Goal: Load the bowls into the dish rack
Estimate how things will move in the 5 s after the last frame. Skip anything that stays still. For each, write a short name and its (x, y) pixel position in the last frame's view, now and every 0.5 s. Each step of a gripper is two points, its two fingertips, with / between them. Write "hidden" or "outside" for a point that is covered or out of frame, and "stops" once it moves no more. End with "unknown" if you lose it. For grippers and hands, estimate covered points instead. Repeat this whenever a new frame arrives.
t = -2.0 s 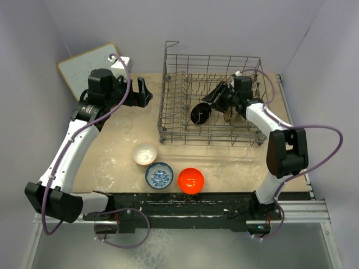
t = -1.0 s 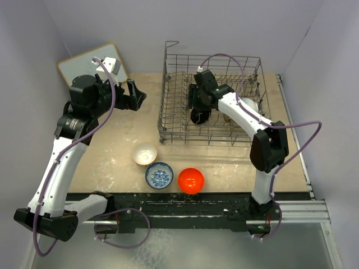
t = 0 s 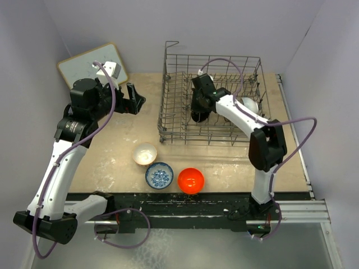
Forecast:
tan bowl with black interior: (200, 111) (214, 94) (218, 116) (221, 139) (225, 156) (227, 158) (223, 158) (218, 159) (217, 159) (217, 159) (214, 159)
robot's left gripper: (124, 93)/(144, 98) (125, 94)/(145, 98) (128, 93)/(147, 98) (127, 95)/(146, 99) (125, 97)/(144, 101) (125, 100)/(144, 104) (123, 101)/(143, 105) (123, 102)/(143, 106) (124, 102)/(144, 107) (127, 104)/(146, 109) (129, 104)/(147, 109)
robot's right gripper: (194, 108)/(194, 108) (211, 85)/(211, 85) (224, 115)/(224, 115) (219, 134)/(219, 134) (221, 150)/(221, 150) (222, 152)/(222, 152) (211, 154)/(211, 154) (204, 150)/(215, 150) (218, 160)/(228, 164) (221, 165)/(230, 170) (224, 167)/(225, 168)

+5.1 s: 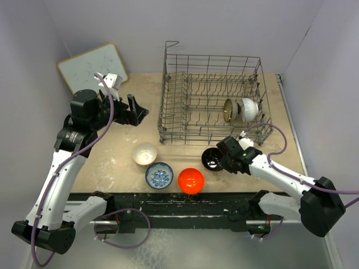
tan bowl with black interior: (213, 159) (218, 144) (219, 93) (237, 58) (245, 60) (259, 64) (260, 68) (257, 71) (255, 73) (254, 73) (251, 75)
robot's left gripper: (129, 105)/(147, 110) (129, 105)/(147, 111) (128, 103)/(146, 110) (129, 103)/(147, 110) (132, 106)/(150, 113) (135, 109)/(152, 115) (136, 109)/(153, 115) (138, 110)/(154, 116) stops
robot's right gripper: (224, 166)/(224, 166) (231, 148)/(231, 148) (227, 97)/(228, 98) (256, 54)/(257, 54) (255, 55)/(255, 55) (265, 58)/(265, 58) (260, 66)/(260, 66) (260, 66)/(260, 66) (259, 67)/(259, 67) (255, 68)/(255, 67) (249, 70)/(250, 69)

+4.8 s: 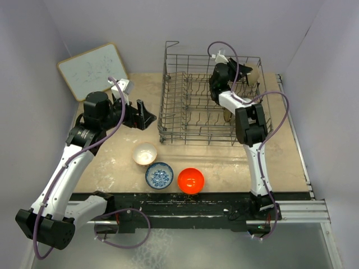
tan bowl with black interior: (252, 75) (250, 76) (247, 80) (245, 83) (245, 83) hidden (245, 83) stops
orange bowl: (191, 181) (191, 181) (191, 181) (191, 181) (191, 181) (191, 181) (191, 181) (191, 181) (191, 181) (189, 160) (187, 121)
robot's left gripper: (139, 110)/(155, 117) (139, 111)/(156, 117) (139, 111)/(156, 117) (139, 111)/(156, 117) (139, 111)/(155, 117) (139, 106)/(155, 112) (135, 104)/(153, 110) (127, 105)/(146, 111) (126, 107)/(145, 113) stops
robot's right gripper: (249, 69)/(250, 68) (246, 71)/(247, 70) (240, 76)/(242, 74) (227, 83)/(231, 79) (223, 67)/(238, 61) (204, 85)/(224, 81) (176, 161)/(192, 153) (184, 175)/(199, 170) (199, 184)/(209, 182) (203, 177)/(203, 177) (198, 123)/(198, 123)

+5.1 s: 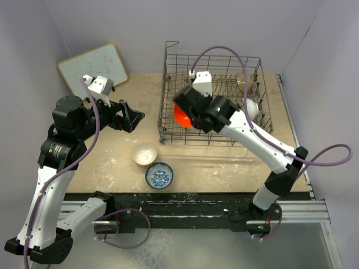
orange bowl: (186, 113) (235, 55) (236, 61) (236, 69) (236, 76) (236, 77) (234, 77) (231, 88) (231, 90) stops
robot's left gripper: (125, 105)/(144, 113) (126, 105)/(145, 115) (130, 108)/(147, 117) (132, 109)/(149, 118) (133, 111)/(150, 119) (133, 111)/(150, 119) (133, 111)/(150, 119) (133, 110)/(150, 119) (133, 110)/(150, 119) (137, 108)/(153, 118) (139, 109)/(155, 119)
robot's right gripper: (204, 108)/(205, 108) (249, 54)/(249, 54) (238, 59)/(238, 59) (240, 64)/(241, 64) (240, 66)/(240, 66) (241, 68)/(241, 68) (235, 69)/(236, 67) (230, 72)/(233, 67) (224, 71)/(235, 61) (233, 85)/(248, 88) (227, 83)/(237, 91)

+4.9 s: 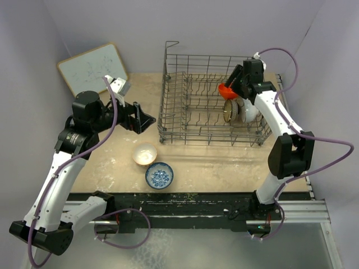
orange bowl: (229, 91) (229, 90) (229, 89) (233, 75) (237, 67) (236, 76) (235, 77) (231, 75) (228, 73) (230, 75) (233, 76)
robot's right gripper: (227, 84)/(238, 91) (229, 90)/(239, 98) (234, 89)/(242, 96) (240, 93)/(240, 93) (250, 58)/(250, 58) (242, 67)/(242, 67) (243, 69)/(243, 69) (233, 63)/(233, 63) (234, 66)/(234, 66) (240, 63)/(240, 63) (237, 67)/(237, 67)

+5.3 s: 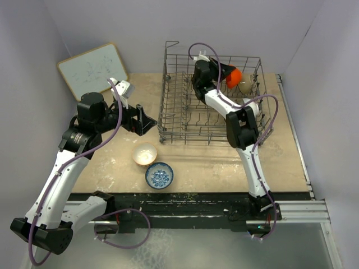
orange bowl: (234, 77) (233, 77) (228, 80) (224, 83) stops
blue patterned bowl: (159, 175) (159, 175) (159, 175) (159, 175) (159, 175) (159, 175) (159, 175) (159, 175) (159, 175) (161, 172) (163, 167)
robot's left gripper: (141, 112)/(156, 121) (141, 112)/(156, 121) (141, 111)/(156, 121) (141, 111)/(156, 121) (141, 112)/(156, 121) (141, 111)/(156, 121) (139, 102)/(155, 112) (128, 99)/(147, 110) (111, 107)/(133, 117) (108, 109)/(130, 119) (108, 110)/(130, 120)
robot's right gripper: (235, 67)/(235, 67) (232, 68)/(233, 68) (225, 74)/(227, 69) (223, 79)/(227, 66) (212, 76)/(221, 63) (207, 74)/(223, 63) (209, 64)/(231, 58) (173, 132)/(191, 121) (168, 172)/(182, 164) (166, 172)/(172, 170) (174, 171)/(174, 171)

